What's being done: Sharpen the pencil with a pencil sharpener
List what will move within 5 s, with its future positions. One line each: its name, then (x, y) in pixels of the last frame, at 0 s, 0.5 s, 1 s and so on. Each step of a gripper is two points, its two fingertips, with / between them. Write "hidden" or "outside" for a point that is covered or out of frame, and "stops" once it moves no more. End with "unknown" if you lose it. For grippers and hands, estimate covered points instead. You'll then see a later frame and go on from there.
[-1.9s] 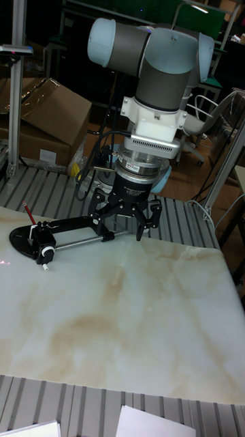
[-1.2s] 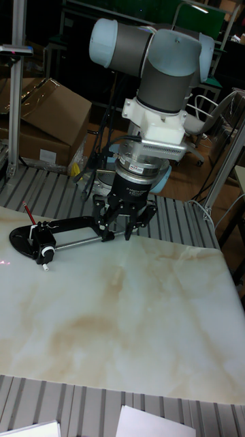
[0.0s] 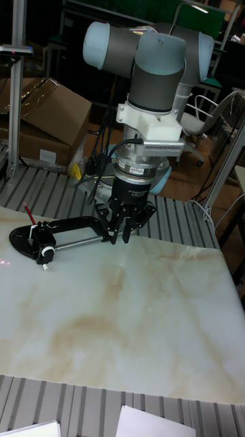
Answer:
black two-finger gripper: (113, 244)/(126, 242) (112, 249)/(126, 247) (113, 251)/(127, 249) (114, 250)/(129, 248) (105, 253)/(121, 250) (95, 256)/(112, 253) (90, 259)/(107, 256) (84, 262)/(101, 259) (77, 265)/(95, 262) (68, 268)/(87, 264) (59, 271)/(78, 266)

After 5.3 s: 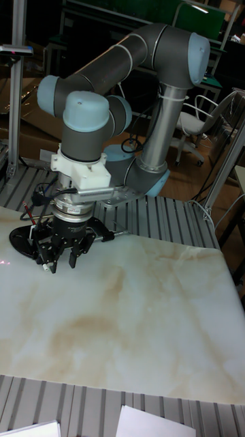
black two-finger gripper: (54, 273)/(73, 268) (48, 272)/(67, 267) (39, 269)/(60, 265) (39, 271)/(59, 266) (39, 273)/(59, 268) (38, 273)/(58, 268) (37, 274)/(56, 269) (35, 274)/(54, 270) (36, 274)/(54, 270) (37, 275)/(54, 271) (36, 275)/(52, 271)

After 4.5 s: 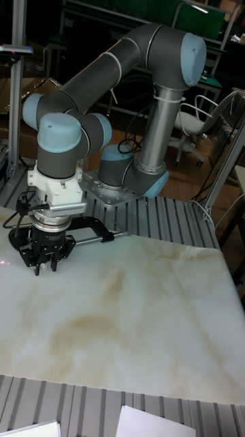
black pencil sharpener: (42, 244) (42, 244) (42, 244) (41, 245) (40, 246) (41, 247) (43, 247) (45, 248) stops
black two-finger gripper: (37, 275)/(54, 271) (36, 275)/(52, 271) (36, 275)/(49, 272) (37, 276)/(47, 273) (38, 276)/(45, 274) (39, 277)/(49, 274) (41, 279)/(55, 274) (42, 280)/(60, 275) (44, 278)/(61, 273) (50, 277)/(68, 273) (53, 278)/(70, 274)

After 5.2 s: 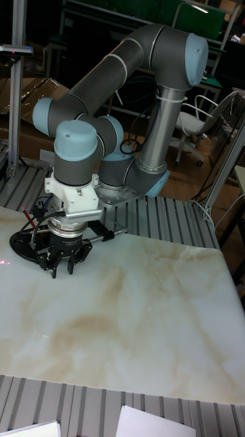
black pencil sharpener: (45, 248) (44, 247) (43, 246) (43, 245) stops
red pencil: (29, 218) (29, 217) (29, 216) (29, 215) (31, 214) stops
black two-finger gripper: (54, 278)/(71, 274) (57, 270)/(70, 267) (60, 263)/(70, 261) (62, 257)/(68, 256) (56, 259)/(62, 257) (52, 261)/(57, 259) (49, 264)/(52, 263) (54, 263)/(57, 263) (61, 262)/(64, 261) (65, 260)/(68, 259) (58, 256)/(61, 255)

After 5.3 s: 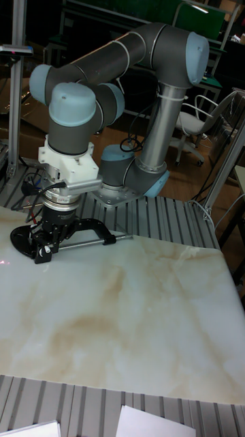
black two-finger gripper: (53, 253)/(56, 252) (43, 260)/(46, 259) (37, 266)/(40, 265) (37, 269)/(40, 269) (36, 271)/(39, 270) (33, 268)/(36, 267) (44, 269)/(47, 268) (54, 270)/(57, 269) (49, 273)/(52, 272) (40, 276)/(43, 275) (39, 276)/(42, 275)

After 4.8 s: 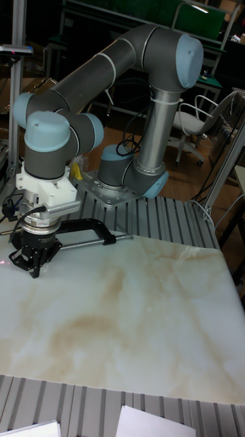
black pencil sharpener: (42, 244) (42, 244) (44, 244) (46, 243) stops
black two-finger gripper: (34, 278)/(37, 276) (46, 273)/(49, 272) (52, 266)/(55, 265) (57, 259)/(60, 258) (62, 252)/(65, 251) (58, 252)/(78, 248) (57, 253)/(86, 248) (64, 258)/(84, 252) (67, 259)/(80, 255) (67, 258)/(75, 255) (64, 255)/(71, 253)

